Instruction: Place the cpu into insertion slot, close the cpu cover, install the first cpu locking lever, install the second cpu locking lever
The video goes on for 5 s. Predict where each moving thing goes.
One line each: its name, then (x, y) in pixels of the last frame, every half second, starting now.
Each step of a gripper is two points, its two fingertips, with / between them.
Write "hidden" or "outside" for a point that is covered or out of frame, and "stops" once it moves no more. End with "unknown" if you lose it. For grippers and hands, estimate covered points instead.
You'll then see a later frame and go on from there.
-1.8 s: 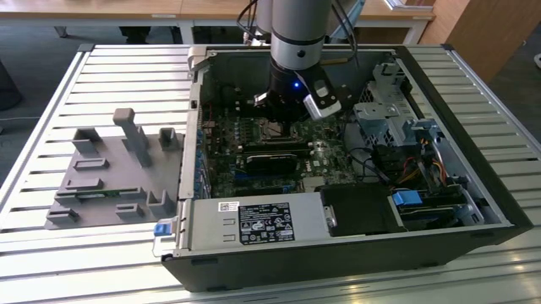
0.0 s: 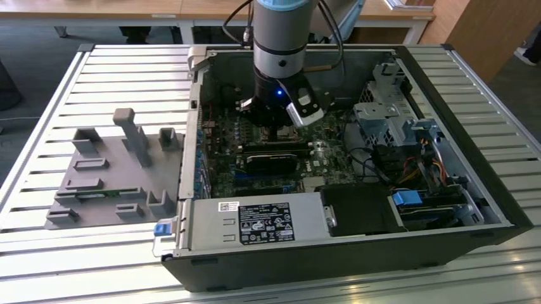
gripper: (271, 141)/(271, 141) (270, 142)/(270, 142) (268, 142)/(268, 142) (268, 143)/(267, 143) (267, 146)/(267, 146) (266, 147)/(266, 147) (264, 147)/(264, 147) stops

